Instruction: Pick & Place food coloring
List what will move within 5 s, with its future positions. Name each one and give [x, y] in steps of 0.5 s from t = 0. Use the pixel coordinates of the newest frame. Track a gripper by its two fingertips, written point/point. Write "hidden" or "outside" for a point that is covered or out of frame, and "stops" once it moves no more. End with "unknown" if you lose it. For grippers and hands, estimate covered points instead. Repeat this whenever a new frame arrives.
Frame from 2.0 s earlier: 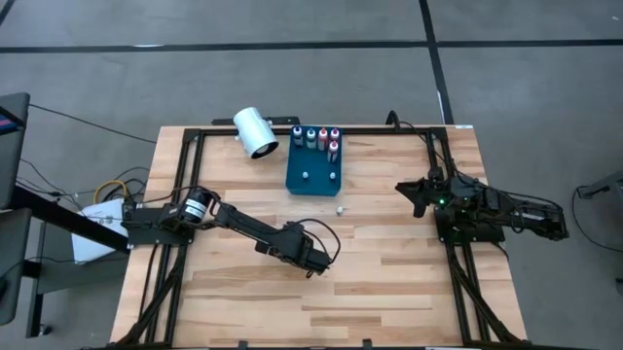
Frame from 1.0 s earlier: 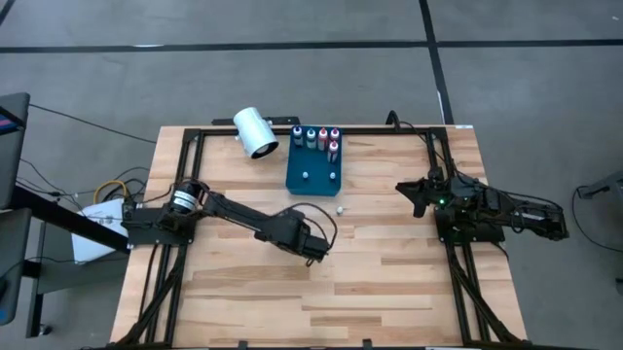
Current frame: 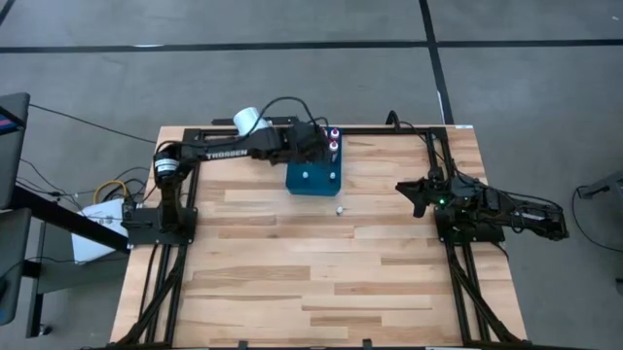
robot's left gripper: [309, 150]/[314, 152] [310, 147]/[314, 149] [308, 153]/[312, 155] [307, 159]/[310, 162] [305, 160]/[309, 163] [303, 159]/[310, 163] [306, 150]/[313, 154] [295, 144]/[302, 150] [298, 170]/[305, 176] [278, 174]/[286, 180] [257, 173]/[265, 180]
robot's right gripper: [396, 187]/[397, 184] [396, 186]/[398, 184] [396, 185]/[398, 183] [396, 185]/[398, 183] [396, 185]/[398, 183] [396, 185]/[398, 183] [396, 185]/[398, 183] [395, 193]/[396, 190] [392, 204]/[392, 201] [380, 214]/[379, 210] [357, 208]/[357, 204]

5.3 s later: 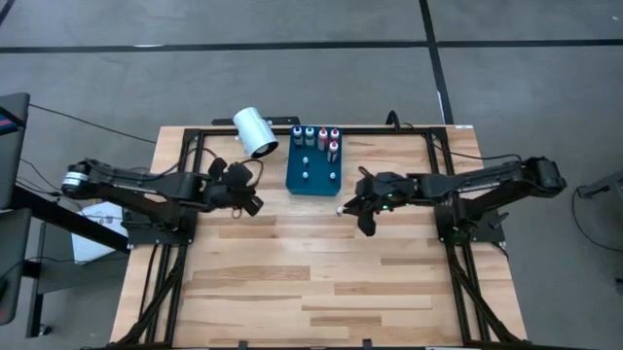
robot's left gripper: [252, 174]/[259, 181] [250, 182]/[254, 190] [245, 184]/[248, 192] [241, 180]/[245, 189] stops
robot's right gripper: [344, 211]/[345, 207] [340, 213]/[341, 209] [343, 212]/[344, 208] [342, 210]/[344, 204] [340, 209]/[342, 202] [333, 211]/[336, 203] [338, 214]/[341, 207] [337, 213]/[340, 206] [338, 211]/[339, 208] [324, 201]/[325, 198] [321, 169]/[323, 166]

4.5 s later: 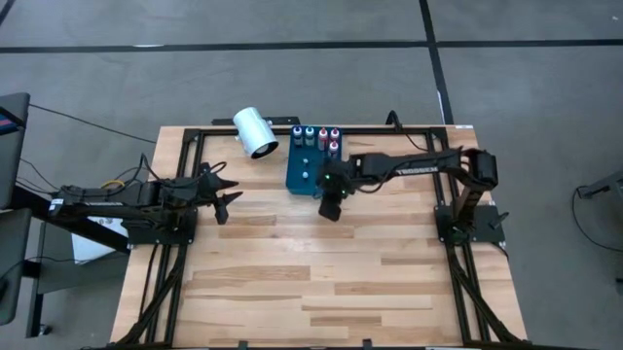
robot's right gripper: [324, 201]/[325, 198] [321, 169]/[323, 166] [318, 168]/[321, 166] [314, 171]/[316, 168] [317, 172]/[319, 170] [317, 172]/[319, 169] [316, 173]/[319, 170] [316, 179]/[318, 176] [317, 178]/[319, 175] [316, 178]/[320, 173] [316, 178]/[322, 170]

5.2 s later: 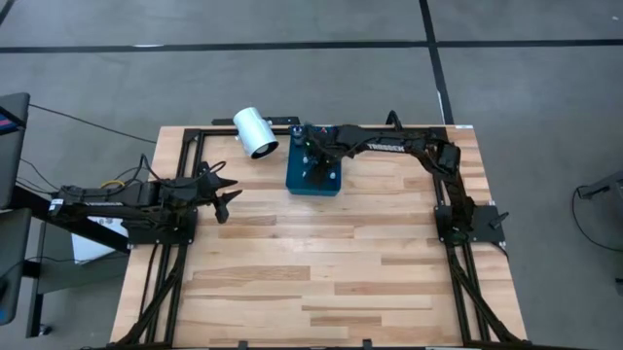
robot's left gripper: [239, 182]/[243, 190] [239, 182]/[243, 190] [238, 186]/[242, 194] [239, 185]/[241, 194] [232, 184]/[233, 192] [243, 190]/[243, 198] [245, 196]/[244, 205] stops
robot's right gripper: [317, 173]/[322, 165] [321, 163]/[324, 156] [321, 157]/[321, 156] [340, 162]/[340, 162] [367, 174]/[367, 174] [382, 177]/[382, 177] [387, 189]/[387, 189] [390, 202]/[390, 202] stops

